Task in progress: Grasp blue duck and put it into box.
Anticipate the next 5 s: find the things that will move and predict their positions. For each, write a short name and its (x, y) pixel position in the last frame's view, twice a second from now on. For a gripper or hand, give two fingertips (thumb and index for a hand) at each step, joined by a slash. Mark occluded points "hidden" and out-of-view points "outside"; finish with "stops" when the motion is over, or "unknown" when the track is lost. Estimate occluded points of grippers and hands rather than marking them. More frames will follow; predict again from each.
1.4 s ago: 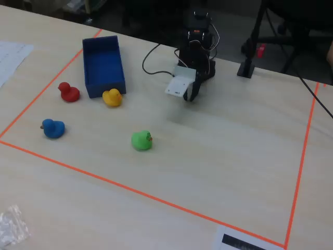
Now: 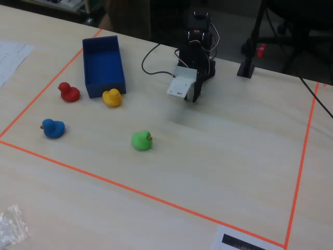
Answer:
blue rubber duck: (53, 129) (53, 129) (53, 129) (53, 129) (53, 129) (53, 129) (53, 129) (53, 129) (53, 126) (53, 99) (70, 40)
human hand on the right: outside outside outside outside (319, 125)/(324, 135) (315, 137)/(320, 149) (310, 145)/(314, 158) (306, 148)/(310, 162) (305, 152)/(308, 167) outside outside
gripper: (187, 102)/(191, 103) (172, 100)/(181, 104) (89, 70)/(96, 78) (46, 71)/(48, 79) (30, 87)/(31, 97) (39, 108)/(42, 121) (42, 115)/(47, 129) (39, 119)/(44, 134) (40, 124)/(42, 129) (40, 109)/(40, 110) (61, 32)/(60, 33)

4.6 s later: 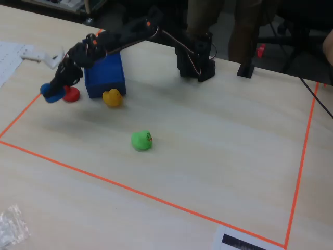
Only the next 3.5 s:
blue rubber duck: (53, 93) (75, 27) (97, 51) (108, 67) (106, 70) stops
human hand on the left: outside outside outside outside (66, 15)/(59, 19) (38, 23)/(33, 29) (33, 29)/(29, 37) (28, 35)/(26, 46)
gripper: (44, 94)/(43, 95) (67, 26)/(66, 27) (99, 50)/(99, 51) (93, 50)/(90, 58) (109, 68)/(114, 74) (173, 104)/(184, 107) (183, 101)/(185, 102) (183, 101)/(186, 102)

